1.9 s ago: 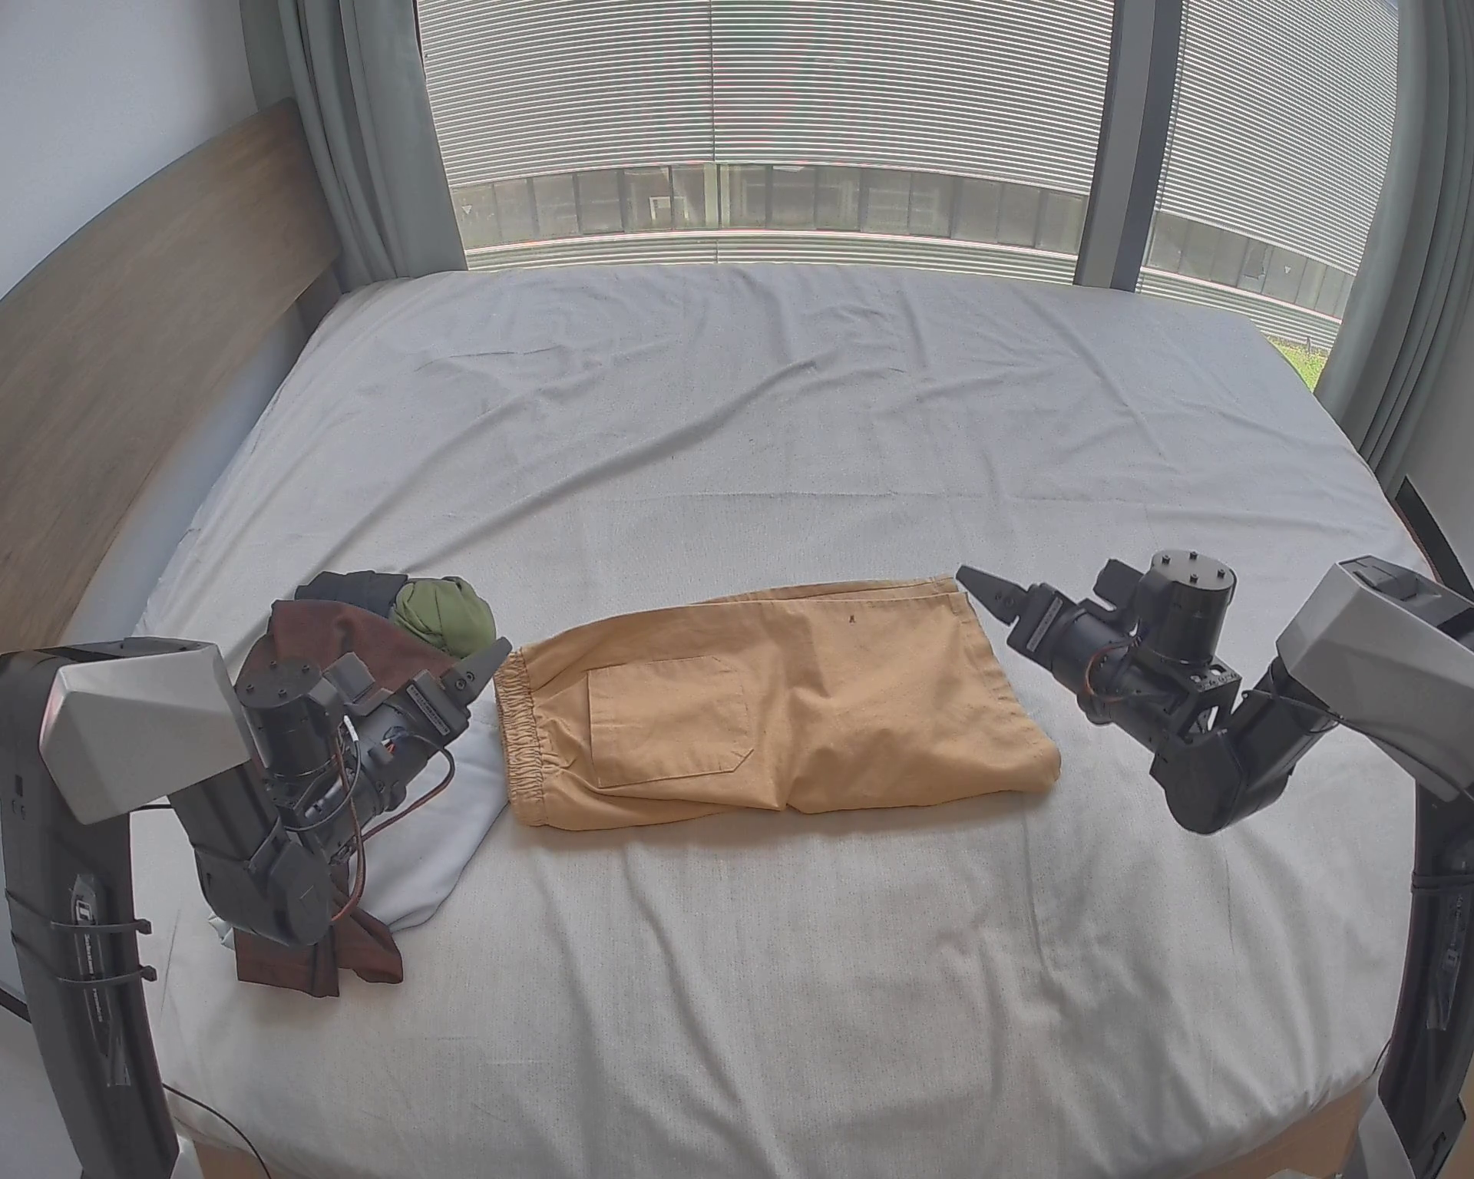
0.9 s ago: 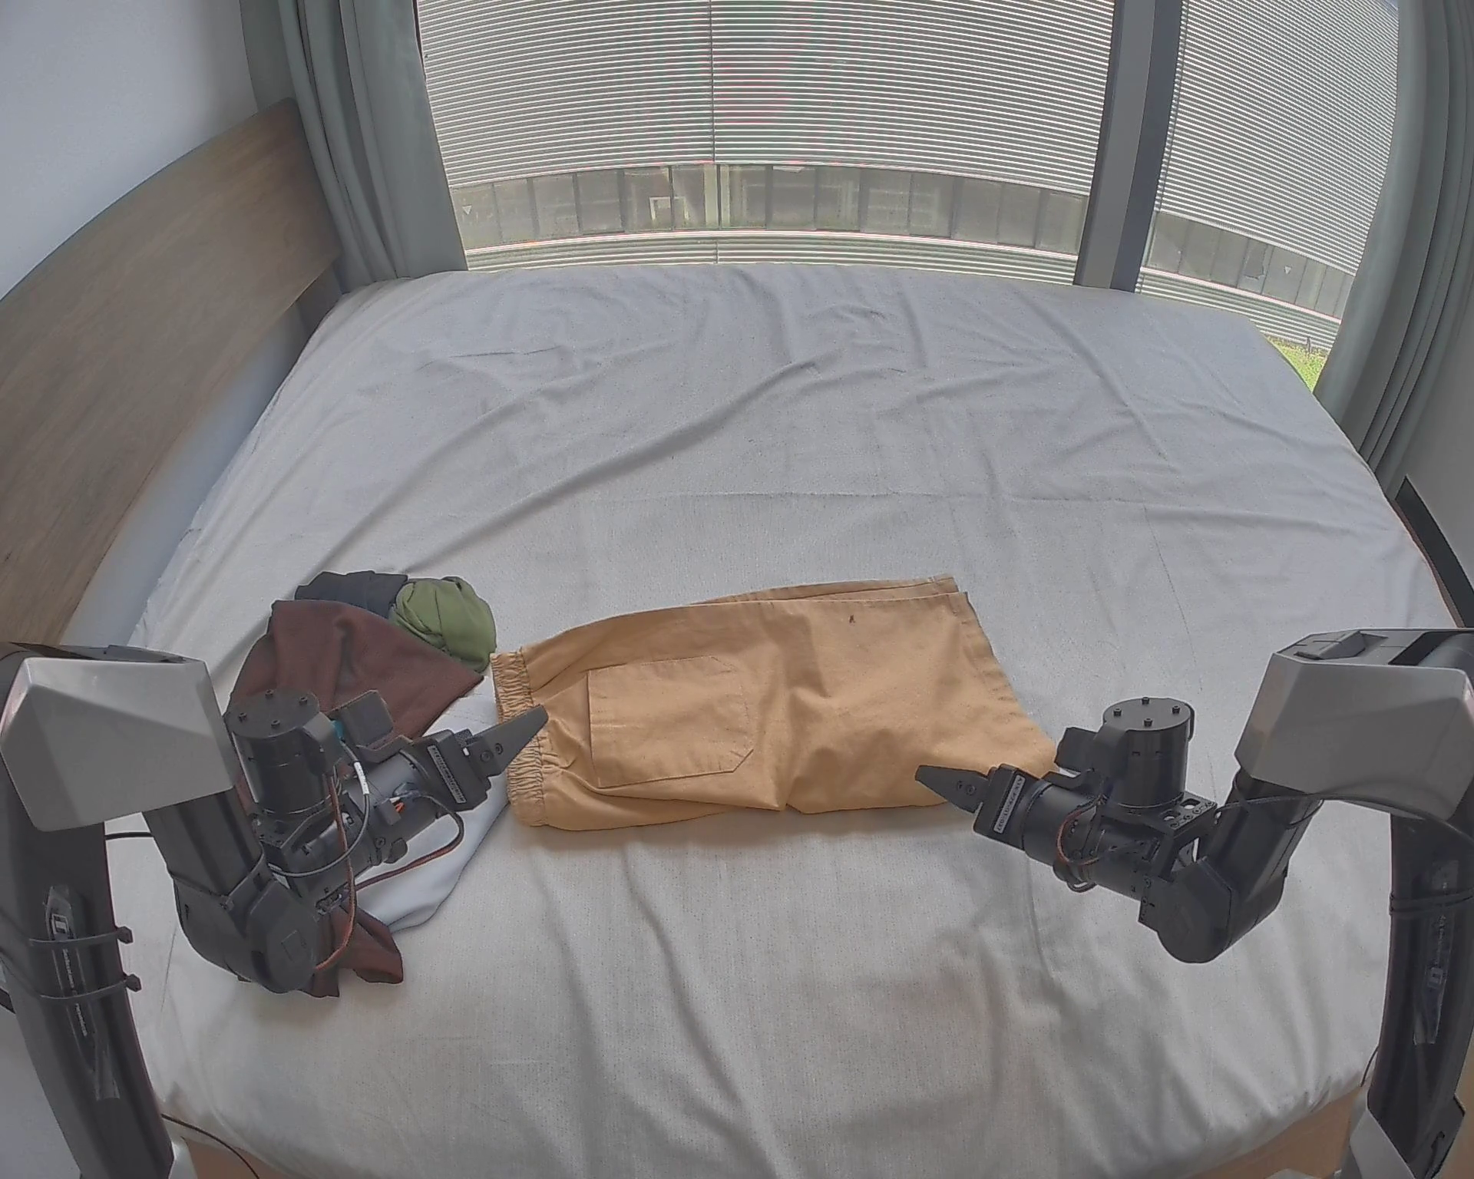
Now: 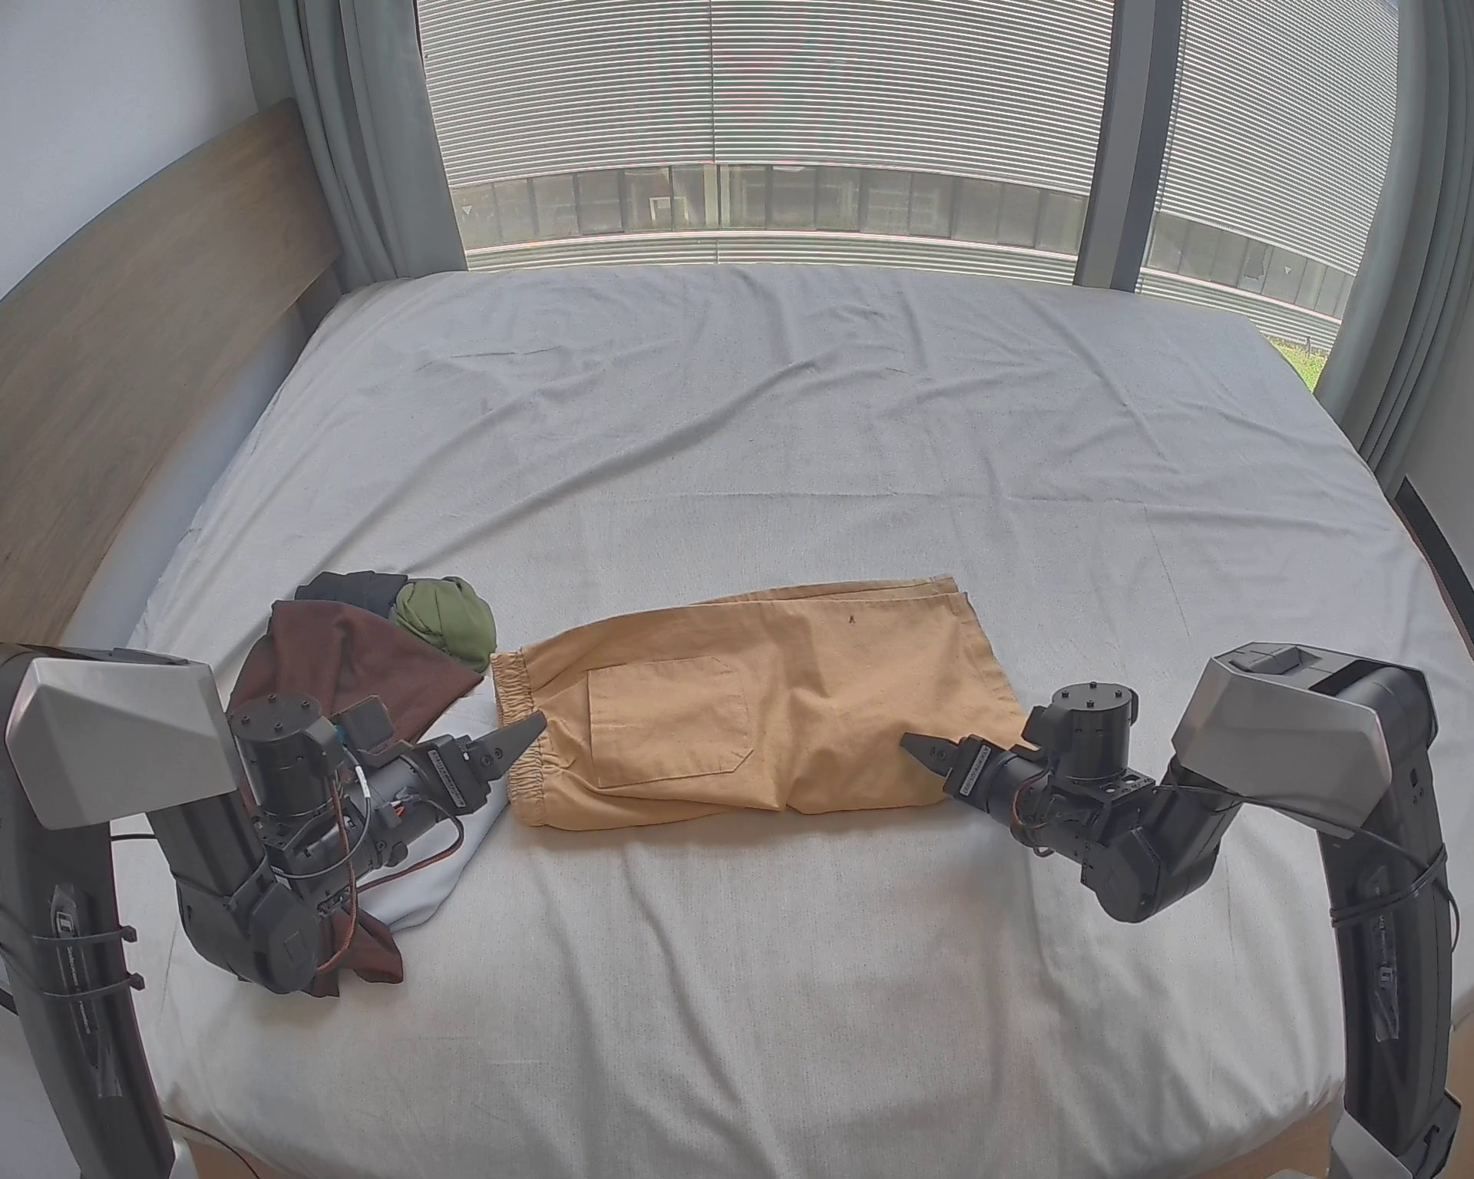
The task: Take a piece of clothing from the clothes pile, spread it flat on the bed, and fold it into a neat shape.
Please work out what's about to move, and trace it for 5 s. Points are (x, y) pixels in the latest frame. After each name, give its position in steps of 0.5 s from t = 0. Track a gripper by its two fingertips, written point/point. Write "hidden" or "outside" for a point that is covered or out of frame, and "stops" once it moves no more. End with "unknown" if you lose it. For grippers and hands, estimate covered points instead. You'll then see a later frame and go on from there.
tan trousers: (778, 707) (778, 707) (778, 707) (783, 715) (809, 745) (850, 798) (859, 820) stops
robot's left gripper: (469, 738)/(539, 718) (467, 738)/(538, 717) (466, 736)/(537, 716) (466, 737)/(537, 717) (465, 738)/(535, 717) (465, 739)/(535, 718) (468, 741)/(538, 720) (471, 748)/(542, 728) (504, 802)/(577, 786) (549, 856)/(621, 834) (567, 881)/(643, 860)
robot's right gripper: (909, 733)/(978, 766) (893, 712)/(963, 748) (892, 702)/(960, 738) (925, 727)/(929, 730) (961, 770)/(966, 771) (1016, 859)/(1021, 860) (1015, 874)/(1044, 877) (942, 988)/(1031, 979) (842, 936)/(925, 922) (933, 786)/(996, 790) (950, 763)/(1010, 770)

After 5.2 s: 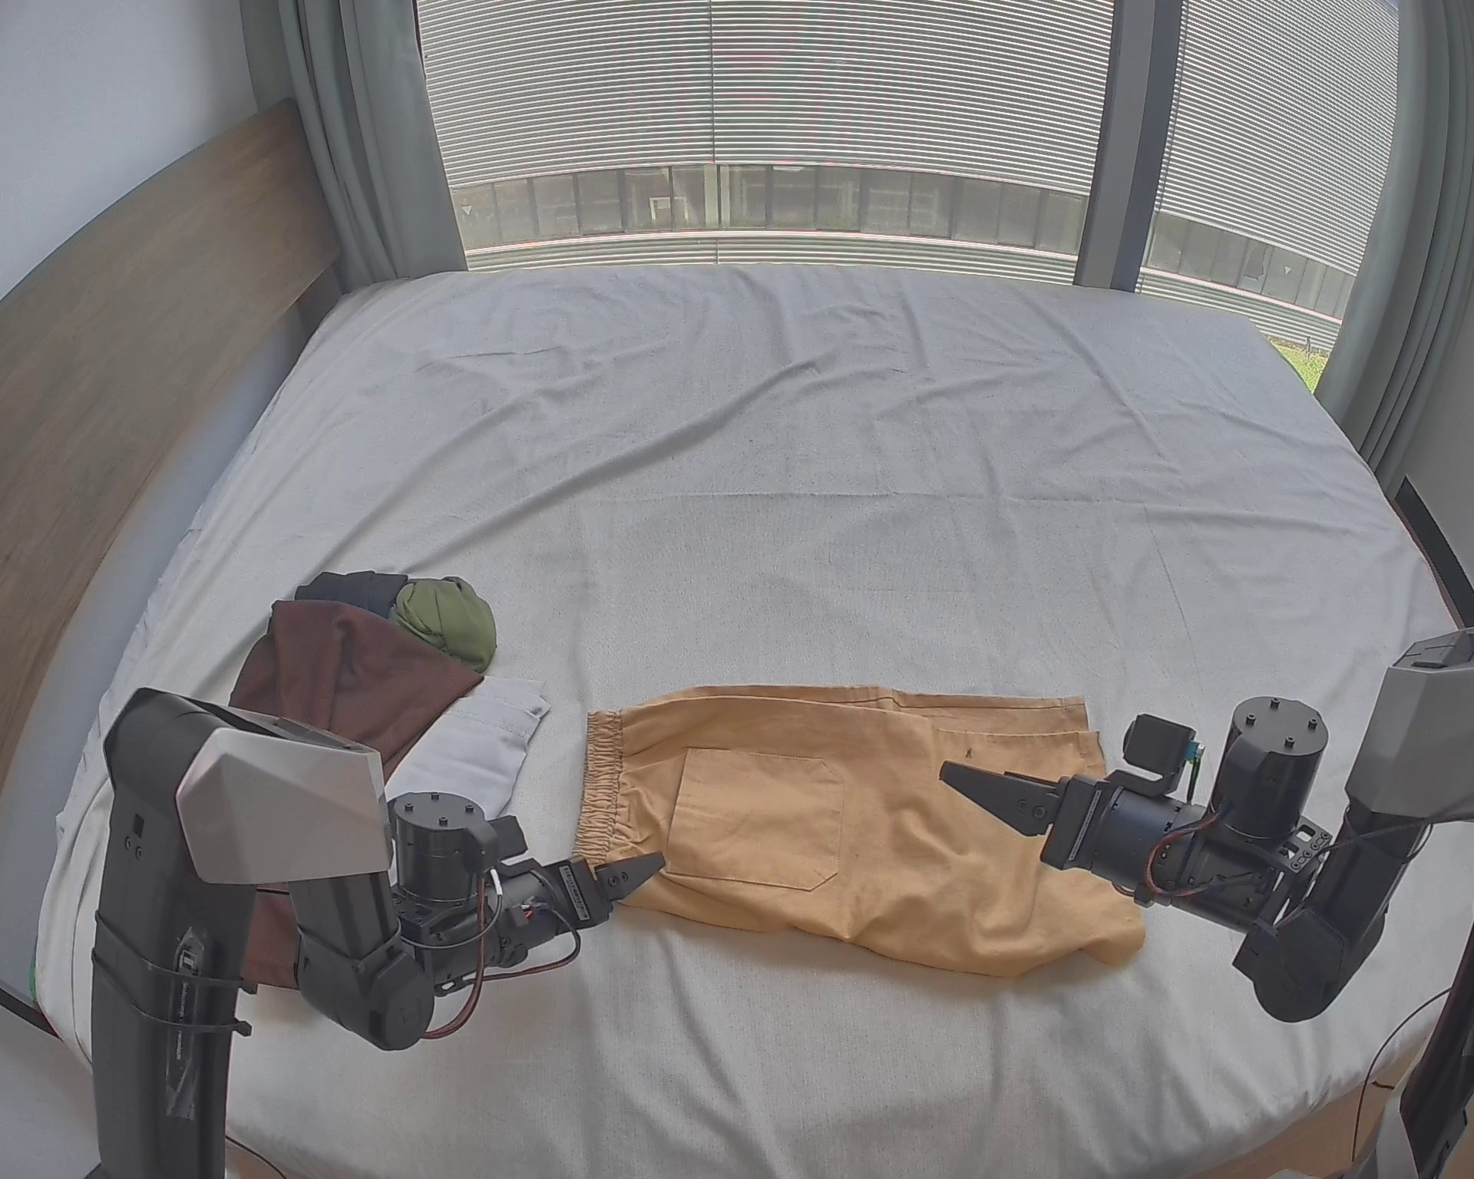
tan trousers: (859, 827) (859, 827) (859, 827) (815, 842) (771, 858) (757, 865) (751, 870) (745, 874) (767, 874) (796, 872) (819, 871)
robot's left gripper: (583, 877)/(658, 856) (605, 830)/(679, 807) (619, 813)/(680, 790) (613, 837)/(622, 833) (527, 845)/(536, 841) (461, 867)/(469, 864) (474, 864)/(483, 860) (513, 829)/(523, 826) (570, 802)/(580, 800) (644, 772)/(654, 770) (730, 785)/(741, 784)
robot's right gripper: (949, 763)/(1009, 770) (944, 766)/(1005, 773) (940, 777)/(1001, 783) (935, 794)/(997, 800) (925, 824)/(989, 827) (921, 834)/(985, 837) (915, 838)/(979, 839) (922, 822)/(986, 824) (930, 796)/(993, 799) (947, 765)/(1008, 772) (965, 741)/(1024, 753)

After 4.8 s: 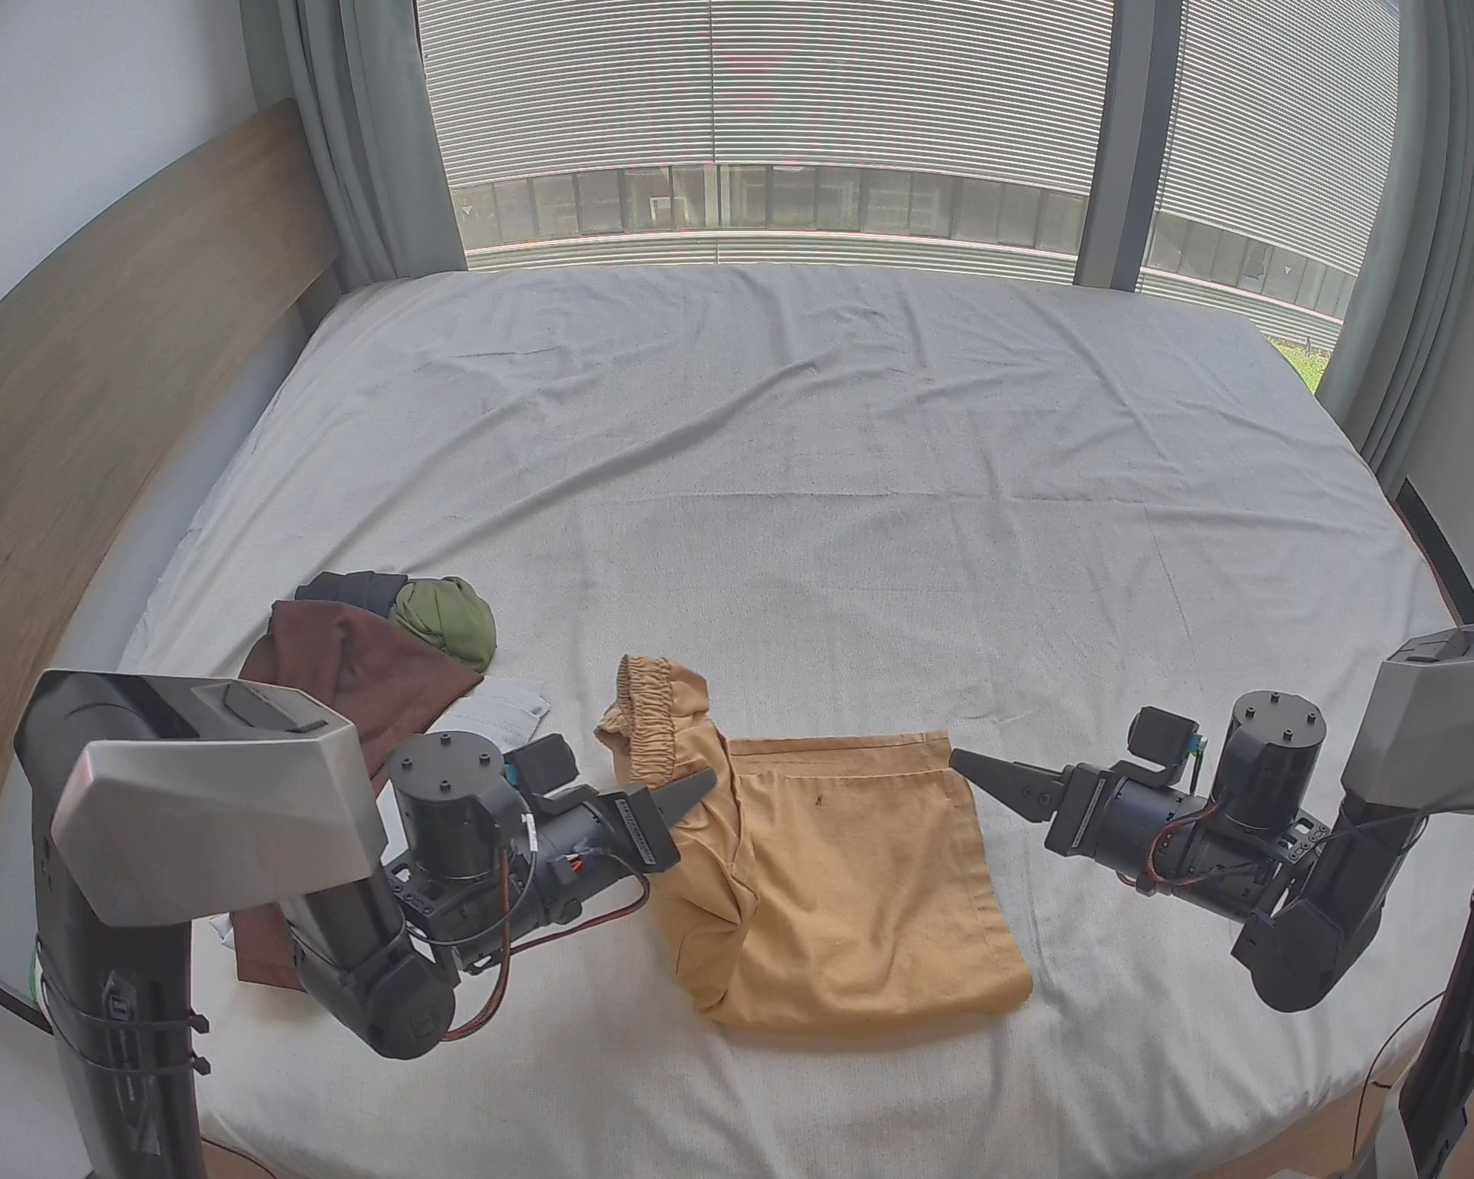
tan trousers: (813, 870) (829, 872) (845, 874) (861, 875) (863, 884) stops
robot's left gripper: (696, 775)/(707, 772) (764, 795)/(775, 794) (849, 798)/(861, 797) (894, 830)/(906, 829) (850, 835)/(937, 827) (777, 828)/(871, 816) (579, 780)/(664, 773) (537, 817)/(625, 827) (547, 831)/(636, 842) stops
robot's right gripper: (957, 751)/(1017, 761) (973, 723)/(1031, 737) (1015, 667)/(1071, 690) (1024, 657)/(1080, 682) (1023, 659)/(1079, 684) (1007, 683)/(1065, 706) (956, 770)/(1019, 779) (956, 864)/(1025, 863) (967, 909)/(1036, 914) (961, 910)/(1027, 925) (943, 891)/(1001, 907)

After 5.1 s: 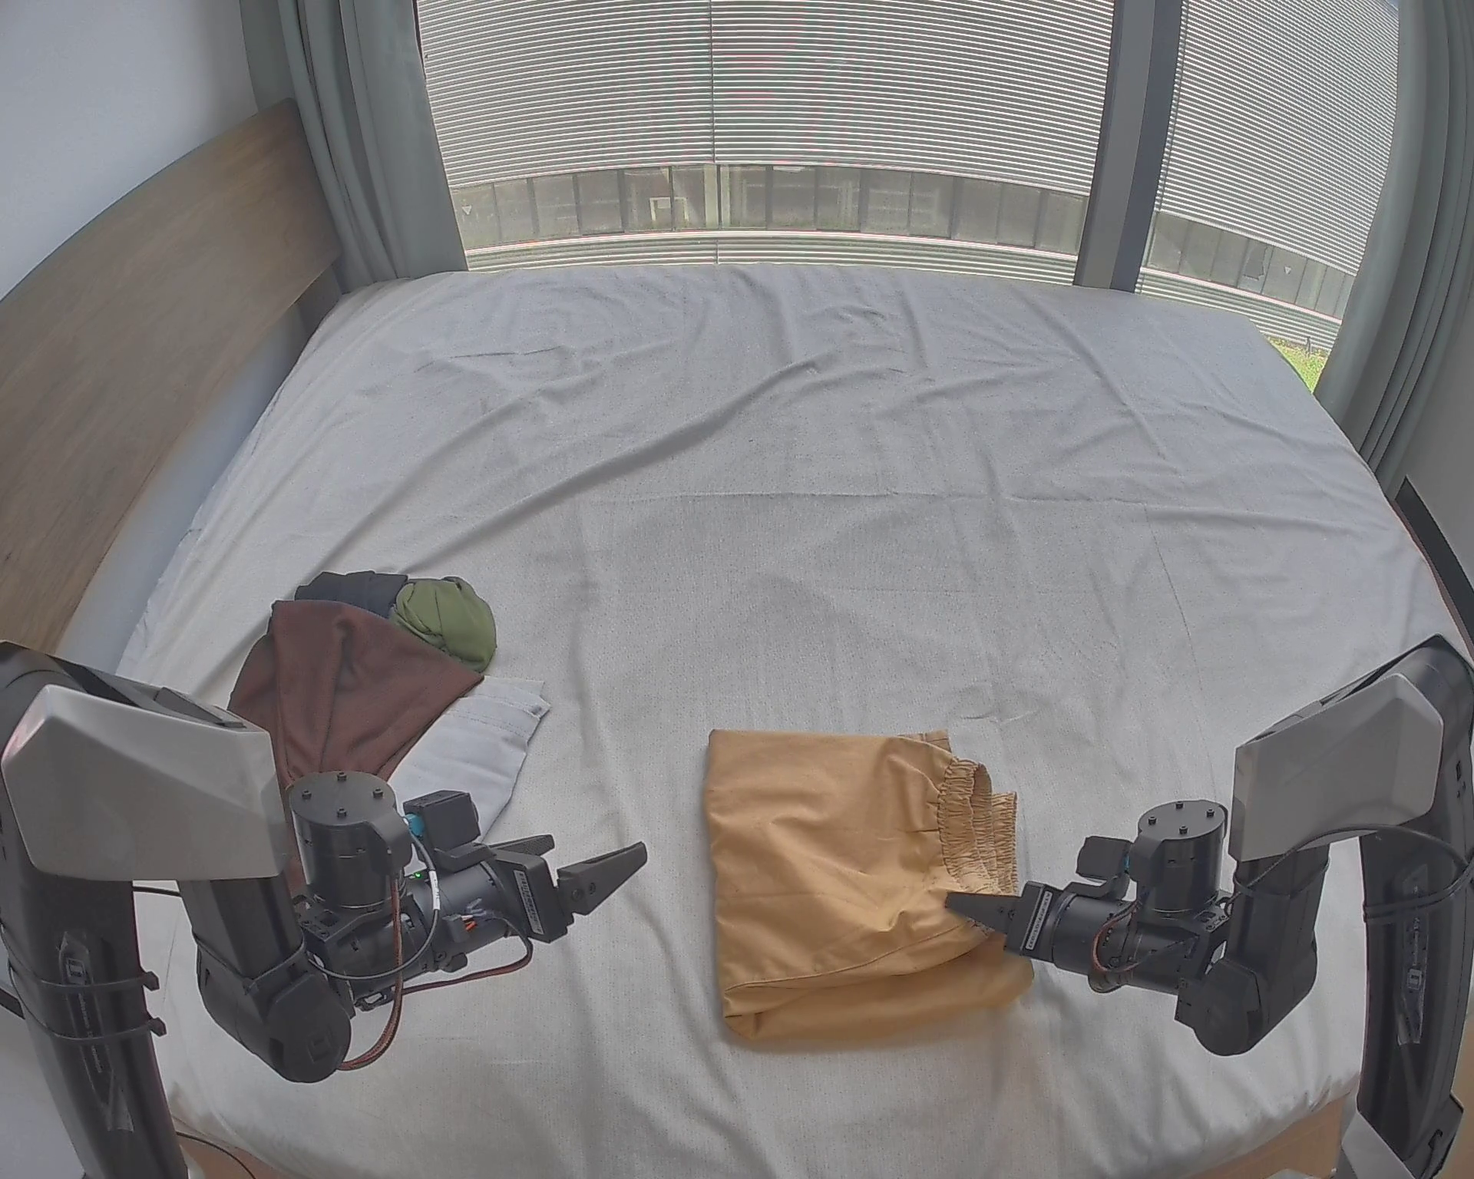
robot's right gripper: (950, 892)/(990, 904) (967, 901)/(978, 903) (941, 891)/(1009, 899) (927, 910)/(996, 916) (961, 911)/(969, 911) (965, 948)/(975, 948) (941, 950)/(1005, 954) (959, 923)/(1033, 931) (939, 909)/(1009, 929) (892, 910)/(962, 937) (914, 909)/(933, 917)

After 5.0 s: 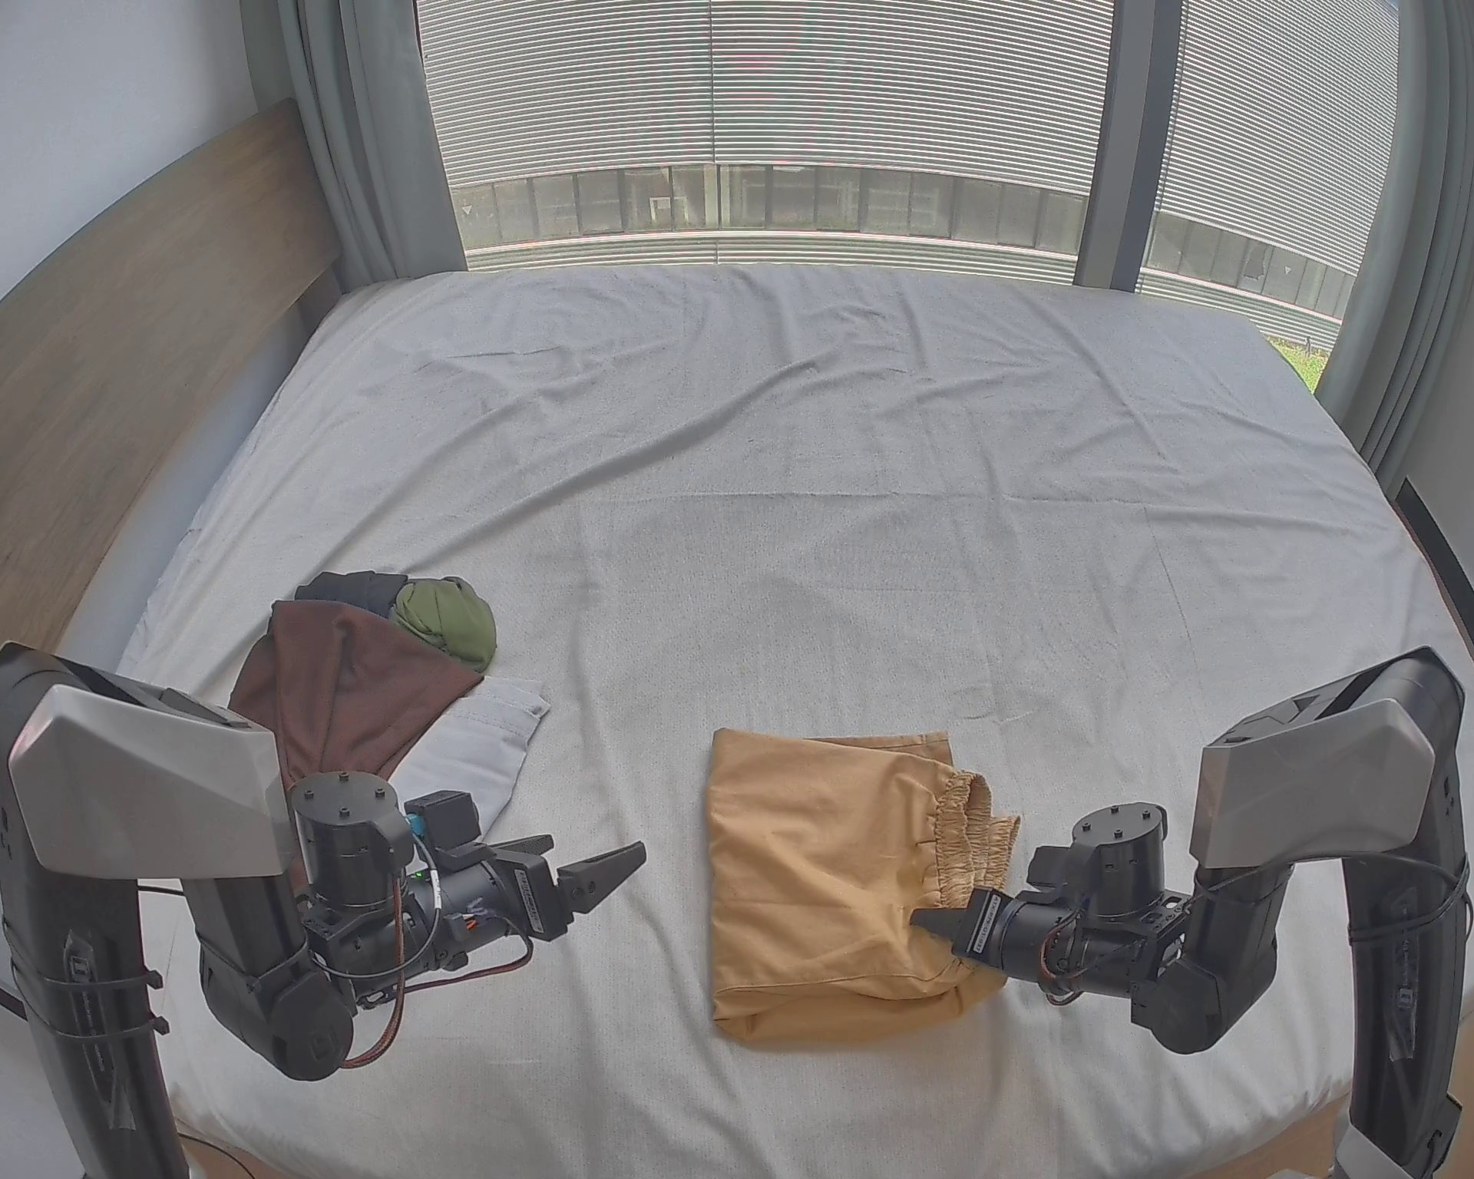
tan trousers: (857, 889) (850, 859) (850, 824) (841, 758) (834, 705) (820, 603) (806, 550) (783, 523) (785, 532) (804, 612) (813, 630)
robot's left gripper: (550, 837)/(639, 849) (548, 828)/(636, 838) (542, 813)/(629, 821) (541, 812)/(628, 820) (540, 810)/(627, 818) stops
robot's right gripper: (914, 909)/(933, 917) (908, 829)/(919, 839) (900, 770)/(909, 780) (896, 687)/(903, 698) (880, 621)/(888, 633) (863, 499)/(871, 514) (847, 444)/(856, 460) (817, 424)/(826, 439) (817, 441)/(826, 455) (853, 534)/(862, 546) (877, 593)/(888, 604)

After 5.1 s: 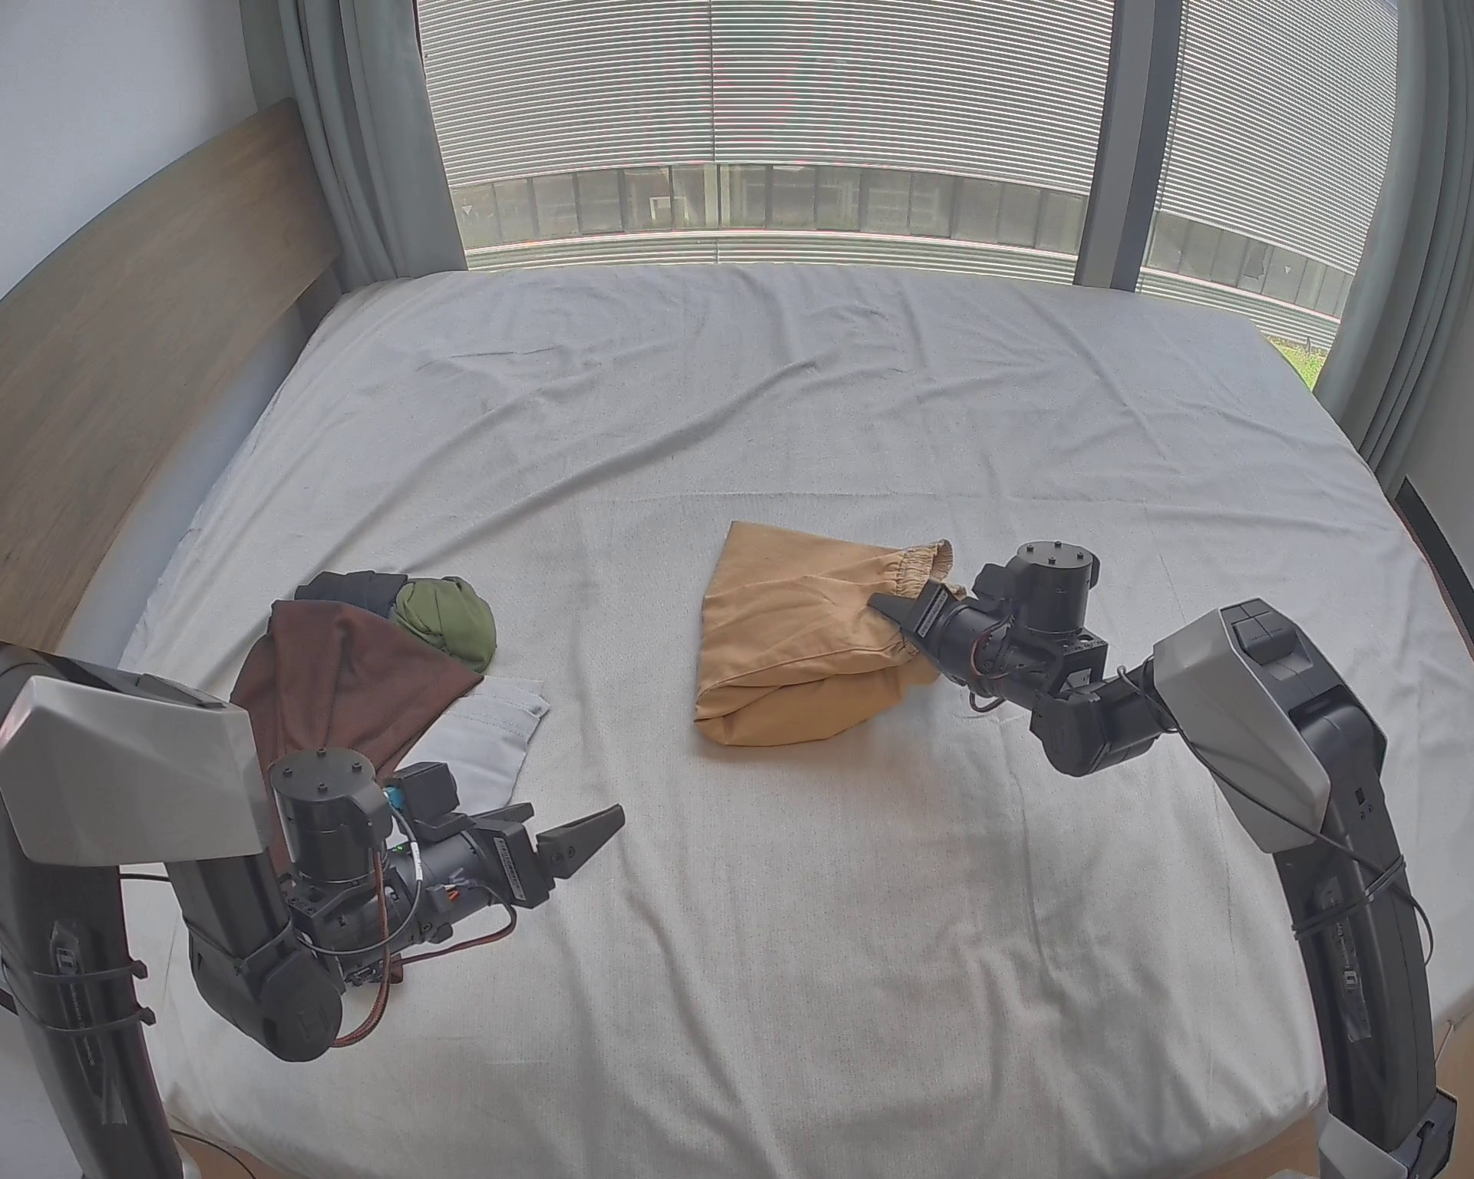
robot's left gripper: (530, 806)/(617, 812) (529, 801)/(616, 807) (530, 798)/(617, 804) (530, 798)/(616, 804) (529, 799)/(616, 805) (529, 800)/(616, 806) (528, 789)/(616, 796) (509, 737)/(599, 748) (331, 641)/(415, 643) (166, 705)/(232, 711) (128, 962)/(221, 1027)
robot's right gripper: (876, 594)/(887, 605) (896, 579)/(952, 621) (895, 480)/(952, 525) (806, 565)/(870, 602) (823, 628)/(886, 660) (827, 609)/(893, 645) (869, 506)/(937, 552) (1006, 502)/(1078, 544) (1288, 573)/(1338, 586) (1405, 865)/(1443, 826) (1400, 955)/(1466, 913)

